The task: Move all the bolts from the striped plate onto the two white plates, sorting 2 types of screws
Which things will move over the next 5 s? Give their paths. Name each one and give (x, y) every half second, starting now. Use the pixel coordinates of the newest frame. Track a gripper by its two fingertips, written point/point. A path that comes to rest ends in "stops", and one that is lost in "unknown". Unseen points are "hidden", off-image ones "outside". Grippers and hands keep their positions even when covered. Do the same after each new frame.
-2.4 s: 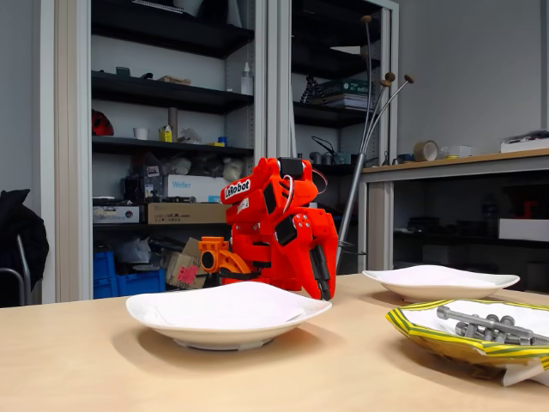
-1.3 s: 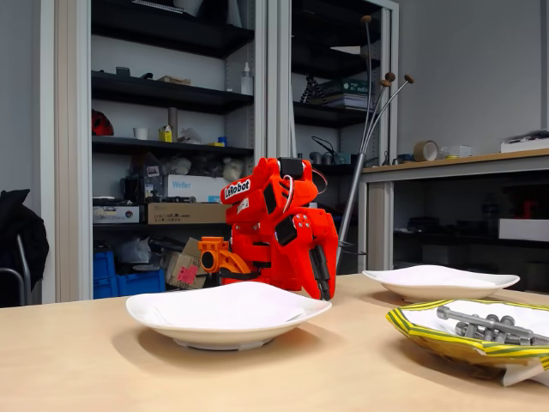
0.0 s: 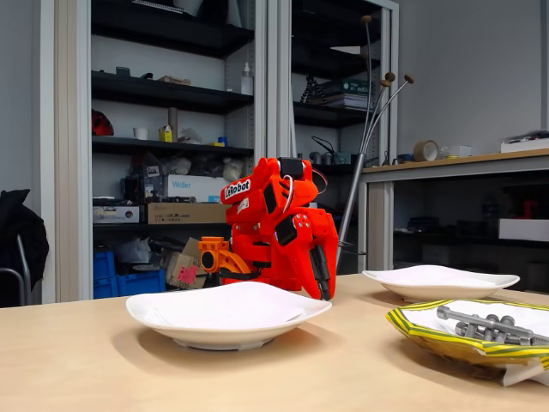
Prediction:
long steel bolt: (485, 323) (485, 323) (485, 323) (485, 323) (485, 323) (486, 323) (491, 321) (496, 320) (506, 290) (506, 291) (506, 322)
long steel bolt: (492, 337) (492, 337) (492, 337) (492, 337) (492, 337) (493, 337) (494, 338) (496, 338) (502, 338) (509, 336) (504, 340)
short steel bolt: (504, 330) (504, 330) (504, 330) (504, 330) (504, 330) (504, 330) (505, 330) (506, 330) (523, 336) (513, 334) (515, 331)
short steel bolt: (472, 328) (472, 328) (472, 328) (472, 328) (472, 328) (472, 328) (473, 327) (474, 326) (491, 296) (491, 294) (487, 320)
gripper: (327, 304)/(326, 304) (327, 304)/(326, 304) (324, 252)/(323, 252) (367, 215)/(364, 214) (436, 279)/(416, 278) (479, 279)/(460, 282) (471, 308)/(455, 310) (468, 335)/(467, 336) (478, 295)/(477, 295) (475, 296)/(474, 296) (481, 345)/(479, 345)

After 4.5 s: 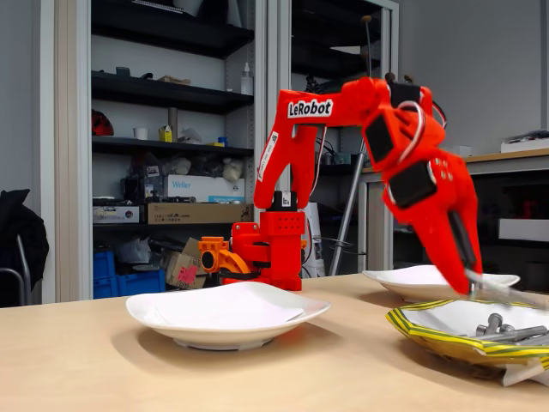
long steel bolt: (506, 291) (506, 322) (505, 331) (495, 331) (491, 328) (485, 329) (484, 305) (454, 277) (334, 263) (268, 294) (216, 318)
long steel bolt: (509, 336) (504, 340) (503, 341) (499, 341) (497, 342) stops
short steel bolt: (491, 294) (487, 320) (487, 329) (481, 331) (476, 332) stops
gripper: (475, 296)/(474, 296) (481, 345)/(479, 345) (479, 346)/(478, 346) (470, 341)/(467, 341) (469, 339)/(468, 339) (468, 338)/(463, 339) (453, 327)/(452, 327) (444, 271)/(444, 271) (287, 252)/(287, 252) (254, 285)/(235, 285) (422, 294)/(409, 293)

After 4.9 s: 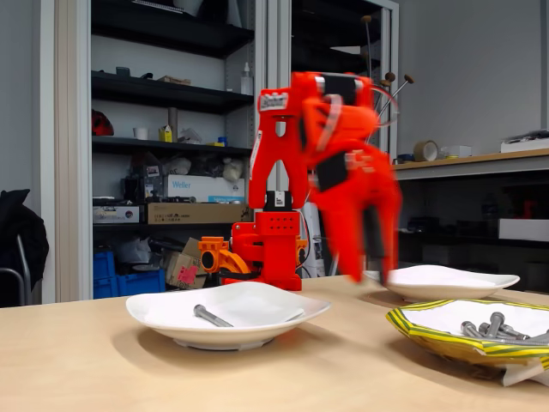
long steel bolt: (495, 342) (495, 342) (486, 335) (438, 300) (391, 265) (290, 291) (235, 316) (226, 318) stops
long steel bolt: (494, 328) (494, 328) (494, 328) (494, 328) (494, 328) (494, 328) (494, 328) (494, 328) (494, 328) (493, 329) (477, 325)
gripper: (386, 290)/(370, 288) (468, 309)/(457, 309) (468, 348)/(459, 349) (463, 353)/(463, 353) (391, 264)/(391, 264) (269, 275)/(269, 275) (347, 292)/(332, 289) (484, 292)/(488, 287) (486, 313)/(497, 309) (483, 329)/(497, 328) (496, 336)/(496, 336)

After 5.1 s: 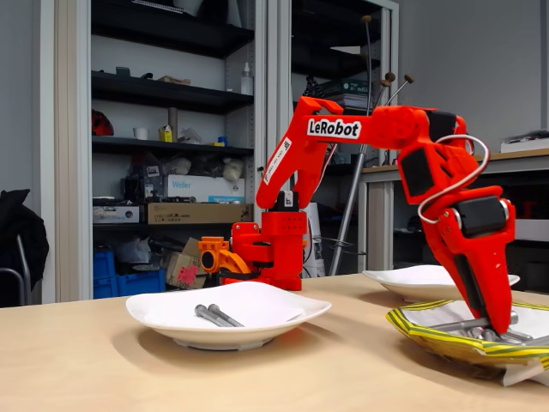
long steel bolt: (474, 324) (461, 299) (467, 320) (469, 323) (421, 288) (373, 252) (289, 283) (229, 317) (226, 322) stops
long steel bolt: (538, 342) (516, 338) (520, 339) (536, 342) (534, 341) (531, 340) stops
short steel bolt: (514, 334) (503, 300) (487, 326) (490, 334) (484, 334) (479, 335) (478, 335) (478, 335) (478, 335) (478, 335) (477, 318)
gripper: (494, 332)/(494, 332) (485, 302)/(485, 302) (481, 342)/(481, 342) (484, 352)/(487, 353) (473, 339)/(473, 339) (408, 270)/(408, 270) (267, 284)/(267, 284) (282, 295)/(274, 296) (429, 277)/(432, 273) (468, 326)/(473, 324) (488, 350)/(492, 350)

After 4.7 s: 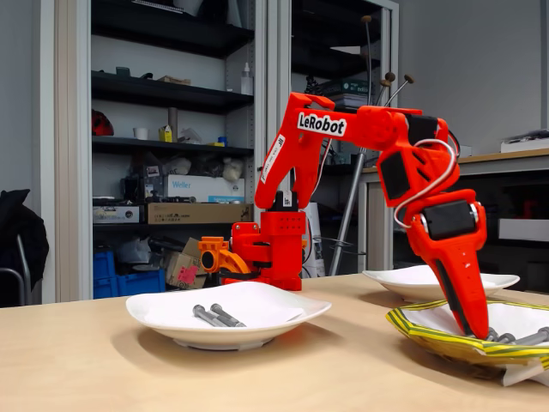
short steel bolt: (478, 335) (476, 306) (474, 278) (472, 250) (461, 275) hidden hidden hidden hidden hidden hidden
short steel bolt: (486, 337) (481, 337) (475, 337) (470, 337) (470, 337) (470, 337) (470, 337) (469, 338) (466, 338) (462, 318) (455, 270)
short steel bolt: (504, 340) (498, 339) (492, 338) (486, 336) stops
short steel bolt: (514, 342) (510, 341) (506, 340) (503, 338) stops
gripper: (472, 340)/(477, 340) (489, 347)/(490, 347) (482, 303)/(482, 303) (470, 259)/(470, 259) (459, 250)/(451, 254) (482, 253)/(480, 249) (467, 316)/(478, 310) (458, 342)/(462, 341) (457, 346)/(460, 346) (454, 331)/(454, 331) (454, 271)/(454, 271)

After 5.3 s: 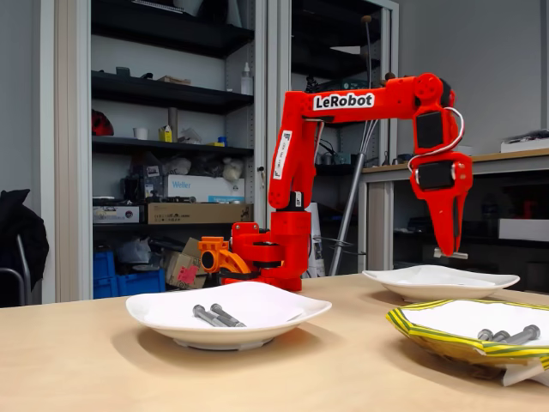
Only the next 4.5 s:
long steel bolt: (521, 337) (521, 337) (521, 337) (521, 337) (522, 337) (518, 337) (498, 336) stops
short steel bolt: (451, 254) (423, 285) stops
short steel bolt: (485, 337) (485, 337) (485, 337) (485, 337) (485, 337) (478, 333) (457, 307) (450, 274) (439, 273) (432, 283)
short steel bolt: (498, 338) (498, 338) (498, 338) (499, 338) (504, 339) (500, 339) (485, 336) stops
gripper: (450, 254)/(450, 254) (446, 263)/(432, 267) (493, 295)/(504, 289) (463, 320)/(476, 318) (469, 345)/(480, 346) (472, 342)/(472, 342) (452, 301)/(452, 301) (455, 259)/(455, 259) (438, 266)/(431, 269) (491, 266)/(495, 262)

